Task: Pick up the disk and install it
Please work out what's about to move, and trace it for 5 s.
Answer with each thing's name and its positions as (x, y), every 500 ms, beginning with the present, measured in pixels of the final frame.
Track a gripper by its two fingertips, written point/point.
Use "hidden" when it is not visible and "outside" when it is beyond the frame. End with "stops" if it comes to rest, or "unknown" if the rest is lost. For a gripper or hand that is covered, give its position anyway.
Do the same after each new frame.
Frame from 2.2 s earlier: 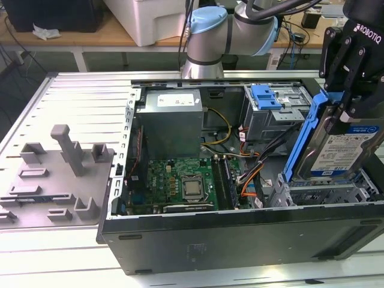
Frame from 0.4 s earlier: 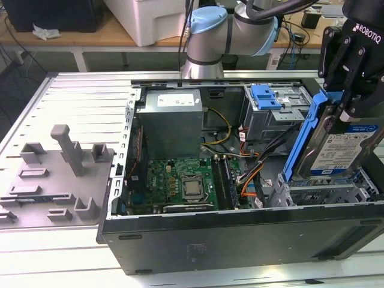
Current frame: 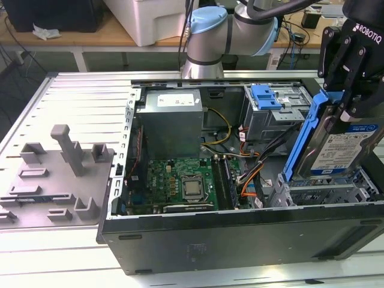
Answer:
hard disk in blue caddy: (338, 140) (338, 141) (337, 141) (337, 142) (337, 143) (336, 143) (336, 143) (335, 145) stops
gripper: (325, 115)/(335, 128) (325, 115)/(335, 129) (324, 116)/(334, 129) (324, 117)/(334, 130) (324, 118)/(333, 131) (323, 118)/(333, 131) (323, 119)/(333, 132) (322, 120)/(332, 133) (322, 121)/(331, 134) stops

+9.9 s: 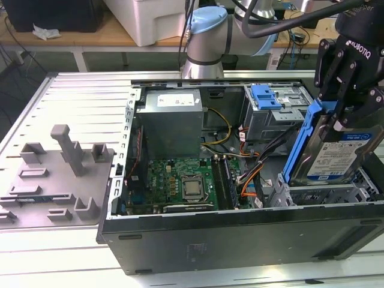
hard disk in blue caddy: (334, 147) (334, 147) (333, 148) (332, 149) (333, 148) (335, 146) (336, 144) (337, 143) stops
gripper: (321, 123)/(329, 136) (320, 123)/(329, 136) (320, 124)/(328, 137) (319, 125)/(328, 138) (319, 125)/(328, 138) (322, 121)/(330, 134) (323, 118)/(332, 131) (324, 117)/(333, 131) (324, 116)/(333, 129) stops

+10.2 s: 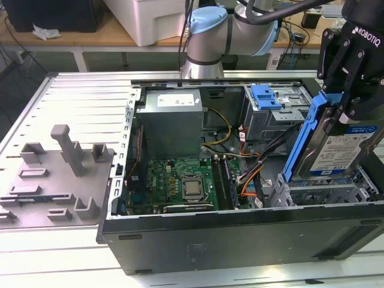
hard disk in blue caddy: (338, 141) (337, 142) (337, 142) (337, 143) (336, 143) (336, 144) (335, 145) (335, 146) stops
gripper: (324, 116)/(334, 129) (324, 117)/(334, 130) (324, 117)/(333, 130) (324, 117)/(333, 131) (323, 118)/(333, 131) (323, 119)/(332, 132) (322, 120)/(332, 133) (322, 121)/(331, 134) (321, 122)/(330, 136) stops

